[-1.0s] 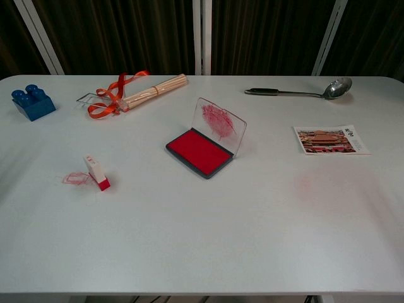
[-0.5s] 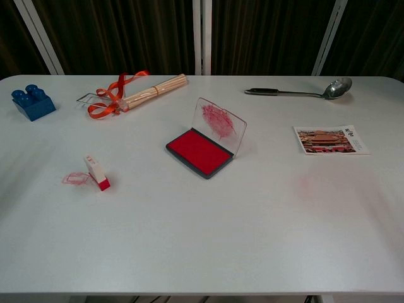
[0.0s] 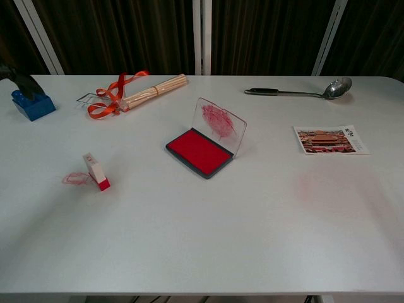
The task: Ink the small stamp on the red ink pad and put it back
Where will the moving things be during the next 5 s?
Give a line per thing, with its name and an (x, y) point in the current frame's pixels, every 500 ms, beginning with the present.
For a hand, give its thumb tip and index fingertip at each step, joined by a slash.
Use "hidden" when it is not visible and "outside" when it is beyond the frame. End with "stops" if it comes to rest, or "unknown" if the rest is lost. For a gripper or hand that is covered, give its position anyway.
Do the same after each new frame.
small white and red stamp: (97, 172) (97, 172) (97, 172) (97, 172) (97, 172) (98, 171) (98, 159) (151, 116) (187, 129) (197, 136) (197, 133)
silver and black robot hand: (0, 129)/(44, 94) (60, 176)/(103, 139) (70, 182)/(103, 156) (86, 180)/(107, 163) (93, 178)/(107, 167) (95, 175)/(104, 168) (98, 165)/(105, 155) (153, 118)/(159, 109) (190, 132)/(195, 124) (200, 140)/(206, 132) (201, 137)/(206, 129)

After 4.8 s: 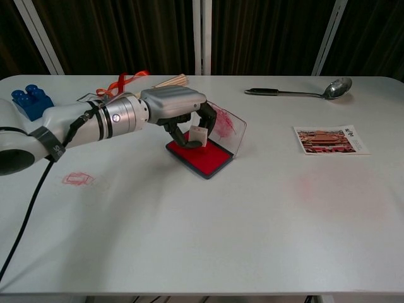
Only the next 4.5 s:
small white and red stamp: (198, 139) (196, 124) (124, 142) (67, 158) (70, 167) (72, 169) stops
silver and black robot hand: (201, 144)/(207, 136) (199, 128)/(205, 119) (127, 146)/(133, 137) (70, 161)/(75, 152) (73, 169)/(78, 160) (74, 172)/(80, 163) (71, 170)/(81, 161) (66, 168)/(81, 159) (62, 164)/(81, 153) (8, 124)/(32, 104)

